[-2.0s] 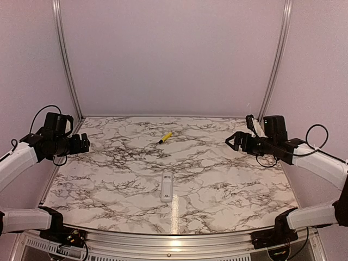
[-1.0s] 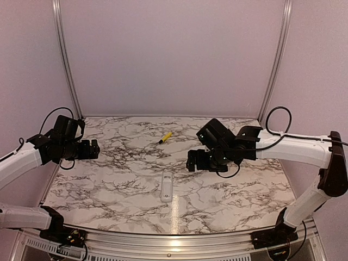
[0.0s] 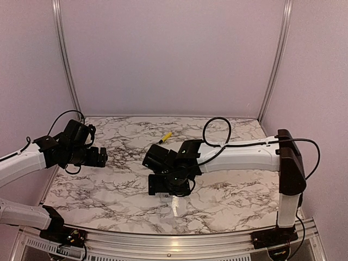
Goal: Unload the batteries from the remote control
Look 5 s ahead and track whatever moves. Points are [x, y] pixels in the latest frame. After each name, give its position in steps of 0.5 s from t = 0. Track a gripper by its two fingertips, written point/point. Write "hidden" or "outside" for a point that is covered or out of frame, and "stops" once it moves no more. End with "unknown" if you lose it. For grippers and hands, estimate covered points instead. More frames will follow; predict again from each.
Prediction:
white remote control: [167, 186] hidden hidden hidden hidden hidden hidden hidden [172, 149] stops
robot's left gripper: [86, 156]/[107, 158] [87, 156]/[108, 157] [87, 156]/[108, 157] [86, 155]/[108, 157] [86, 155]/[107, 157] [86, 155]/[107, 157] [86, 155]/[107, 156] [87, 151]/[108, 152] [95, 144]/[116, 144] [120, 152]/[138, 149] [142, 145]/[154, 139]
robot's right gripper: [153, 191]/[177, 192] [155, 197]/[177, 198] [159, 197]/[177, 197] [161, 196]/[177, 196] [162, 197]/[176, 196] [163, 198]/[174, 197] [165, 197]/[176, 195] [167, 186]/[178, 183] [174, 170]/[184, 165] [178, 165]/[187, 159] [173, 162]/[181, 155]

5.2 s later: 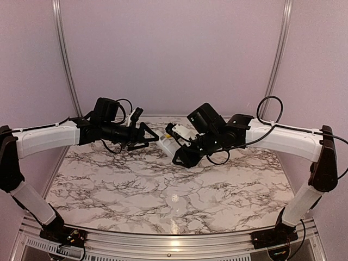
white remote control: [171, 149] [170, 150] [169, 150] [168, 152] [165, 155] [162, 158] [159, 159] [145, 153] [131, 144] [134, 140] [139, 136]
white battery cover: hidden hidden hidden [174, 154] [171, 157] [168, 160] [165, 161] [152, 154] [138, 143] [141, 138] [145, 134]
robot's left gripper: [148, 145]/[158, 138] [155, 146]/[161, 138] [159, 147]/[164, 140] [159, 154]/[163, 147] [158, 157]/[162, 152] [158, 158]/[160, 155] [154, 161]/[156, 159] [145, 152]/[148, 150] [121, 142]/[124, 141] [124, 140]/[126, 137] [133, 136]/[134, 133]
robot's right gripper: [174, 162]/[181, 155] [175, 163]/[181, 155] [176, 163]/[181, 154] [175, 164]/[180, 155] [173, 168]/[177, 158] [172, 170]/[177, 160] [168, 169]/[178, 153] [171, 156]/[184, 141] [172, 141]/[189, 129] [164, 127]/[183, 120] [168, 111]/[186, 112]

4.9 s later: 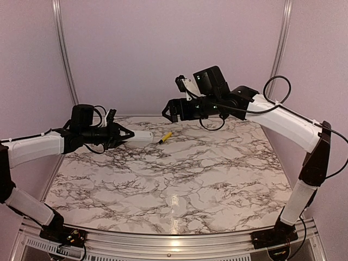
white remote control: [136, 136] [150, 136] [158, 133] [165, 130] [170, 127] [170, 127] [170, 127] [170, 128] stops
white battery cover: [143, 134] [157, 133] [165, 130] [171, 127] [176, 124] stops
robot's left gripper: [132, 137]/[133, 134] [145, 140]/[146, 137] [158, 137]/[158, 133] [163, 132]/[164, 128] [164, 129]/[164, 125] [165, 129]/[165, 125] [165, 129]/[165, 125] stops
robot's right gripper: [164, 113]/[182, 112] [178, 103]/[194, 110] [175, 108]/[187, 117] [175, 109]/[185, 117] [176, 110]/[186, 118] [176, 110]/[185, 118] [176, 111]/[185, 119] [177, 115]/[185, 122] [178, 116]/[185, 121] [179, 118]/[185, 122] [180, 118]/[184, 123]

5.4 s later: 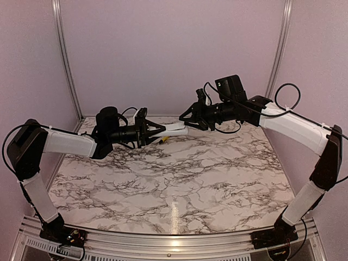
white remote control: [169, 131] [169, 131] [169, 132] [168, 133] [168, 135] [166, 139] [161, 156] [154, 176] [153, 182] stops
white battery cover: [175, 126] [175, 126] [174, 127] [174, 128] [182, 139] [186, 148] stops
robot's left gripper: [165, 133]/[165, 129] [165, 134]/[165, 130] [164, 134]/[165, 130] [164, 135]/[164, 131] [164, 137]/[165, 134] [163, 142]/[164, 139] [157, 156]/[159, 153] [149, 177]/[151, 175] [148, 183]/[151, 181] [150, 182]/[152, 180] [147, 185]/[151, 181]
robot's right gripper: [180, 118]/[184, 123] [180, 119]/[183, 122] [182, 121]/[182, 121] [181, 125]/[181, 125] [180, 133]/[180, 133] [180, 135]/[181, 136] [179, 132]/[192, 139] [181, 132]/[199, 137] stops

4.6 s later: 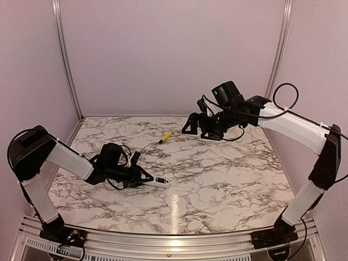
robot's left gripper: [150, 182]/[153, 180] [145, 185]/[152, 181] [141, 182]/[152, 178] [133, 181]/[148, 178] [123, 166]/[142, 166] [122, 139]/[142, 142] [134, 131]/[153, 134] [145, 136]/[159, 141] [146, 145]/[156, 150] [150, 147]/[157, 150] [151, 147]/[156, 148]
robot's right gripper: [183, 131]/[201, 136] [183, 132]/[201, 136] [186, 130]/[204, 134] [188, 131]/[207, 134] [189, 131]/[208, 134] [191, 127]/[211, 130] [193, 128]/[214, 130] [195, 129]/[216, 131] [194, 128]/[215, 131] [191, 127]/[212, 129] [189, 126]/[211, 128]

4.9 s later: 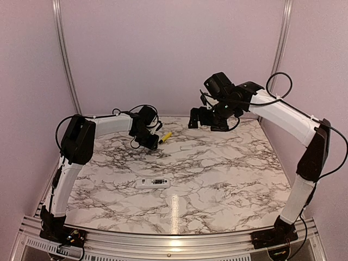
yellow-handled screwdriver: [164, 139] [164, 139] [165, 139] [164, 138] [164, 134] [159, 139] [153, 139] [158, 142] [164, 149] [169, 147] [171, 145]
robot's left gripper: [151, 146]/[156, 149] [154, 148]/[156, 149] [155, 148]/[156, 149] [154, 146]/[154, 146] [151, 145]/[152, 145] [146, 149]/[147, 150] [138, 152]/[139, 152] [142, 154]/[143, 155] [146, 159]/[146, 159] [150, 156]/[150, 157] [153, 155]/[153, 156]
robot's right gripper: [190, 127]/[211, 129] [190, 126]/[211, 128] [190, 128]/[211, 130] [191, 127]/[212, 130] [191, 127]/[212, 128] [191, 126]/[211, 127] [190, 128]/[210, 129] [186, 129]/[205, 130] [176, 138]/[188, 144] [173, 136]/[181, 143] [172, 134]/[179, 142]

